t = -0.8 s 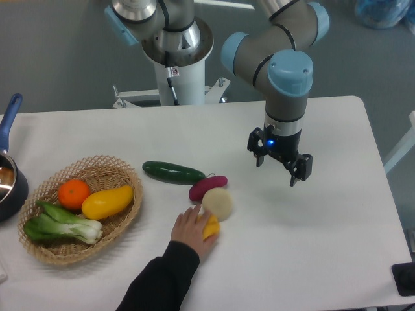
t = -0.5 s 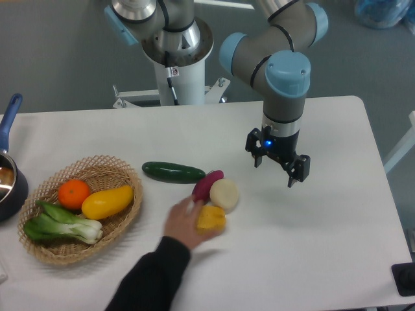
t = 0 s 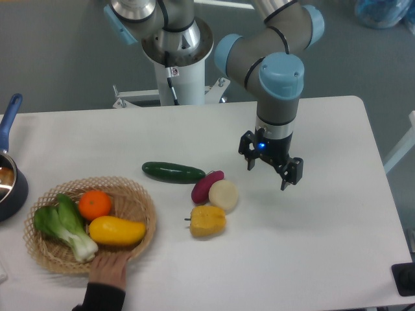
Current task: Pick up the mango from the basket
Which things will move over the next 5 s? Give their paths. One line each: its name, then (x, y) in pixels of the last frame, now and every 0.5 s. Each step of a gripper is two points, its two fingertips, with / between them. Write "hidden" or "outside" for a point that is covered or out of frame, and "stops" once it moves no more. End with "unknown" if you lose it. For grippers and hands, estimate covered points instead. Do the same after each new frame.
yellow mango: (117, 231) (116, 235) (115, 238) (115, 238) (115, 238) (115, 238) (115, 238) (115, 238) (114, 239) (113, 240) (109, 238)
wicker basket: (90, 225) (90, 227) (90, 229) (90, 229) (90, 229) (90, 229) (90, 229) (90, 229) (89, 230) (88, 231) (86, 233)
gripper: (286, 186)/(255, 168) (266, 192)/(234, 174) (235, 203)/(204, 183) (172, 226)/(150, 198) (123, 235)/(114, 203) (107, 260)/(102, 225) (109, 253)/(105, 219) (111, 250)/(109, 217) (115, 253)/(114, 220) (119, 255)/(117, 228) (112, 248)/(110, 235)

